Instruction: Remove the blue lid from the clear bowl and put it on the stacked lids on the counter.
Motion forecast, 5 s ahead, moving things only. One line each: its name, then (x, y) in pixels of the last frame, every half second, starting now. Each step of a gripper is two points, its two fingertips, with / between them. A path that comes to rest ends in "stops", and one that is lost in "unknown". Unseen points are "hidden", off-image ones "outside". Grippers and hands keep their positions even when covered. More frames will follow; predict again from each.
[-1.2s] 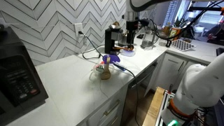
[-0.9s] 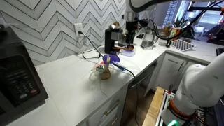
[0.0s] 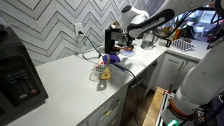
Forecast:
gripper: (134, 40)/(130, 47) (135, 43)/(131, 50) (134, 44)/(130, 51) (132, 48)/(128, 53) (129, 49)/(125, 54) (127, 49)/(123, 53) (125, 49)/(121, 52) (124, 48)/(120, 51) (123, 49)/(121, 51) (123, 49)/(123, 49) (124, 46)/(124, 46)

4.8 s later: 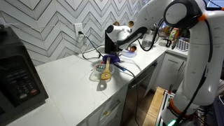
translucent blue lid: (129, 54) (130, 48) (132, 45) (133, 45) (132, 49) (128, 48) (121, 46) (119, 48) (114, 51) (111, 52) (111, 55)
gripper: (124, 48)/(123, 48) (126, 43)/(126, 43) (130, 37)/(129, 38) (131, 36)/(131, 36) (129, 41)/(129, 41) (126, 41)/(126, 41) (117, 37)/(117, 38) (115, 43)/(115, 44) (109, 46)/(109, 46) (106, 46)/(106, 46) (106, 46)/(106, 51)

